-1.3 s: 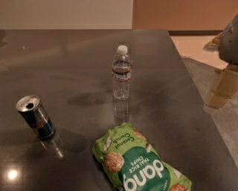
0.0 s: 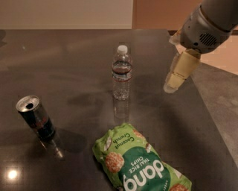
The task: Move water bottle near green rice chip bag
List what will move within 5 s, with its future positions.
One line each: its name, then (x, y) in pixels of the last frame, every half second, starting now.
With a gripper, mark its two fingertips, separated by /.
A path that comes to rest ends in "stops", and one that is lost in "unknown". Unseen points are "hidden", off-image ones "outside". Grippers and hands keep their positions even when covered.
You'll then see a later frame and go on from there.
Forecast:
clear plastic water bottle: (122, 74) (122, 74) (122, 74) (122, 74) (122, 74) (122, 73) (126, 73) (130, 79) (127, 90) (122, 99) (119, 103)
robot gripper: (168, 90)/(171, 41) (146, 85)/(153, 39) (131, 83)/(140, 39) (118, 80)/(128, 42) (114, 75)/(121, 51) (114, 70)/(120, 57) (119, 71)/(124, 56) (123, 77)/(128, 60) (120, 89)/(126, 70) (115, 98)/(120, 79) (112, 102)/(117, 82)

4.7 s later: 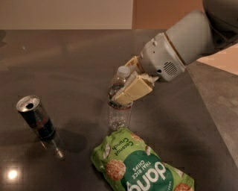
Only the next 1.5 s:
clear plastic water bottle: (120, 101) (119, 104) (119, 104) (118, 107)
robot gripper: (113, 100)/(118, 81) (111, 103)/(116, 83) (111, 104)/(115, 84) (114, 113)/(113, 75)

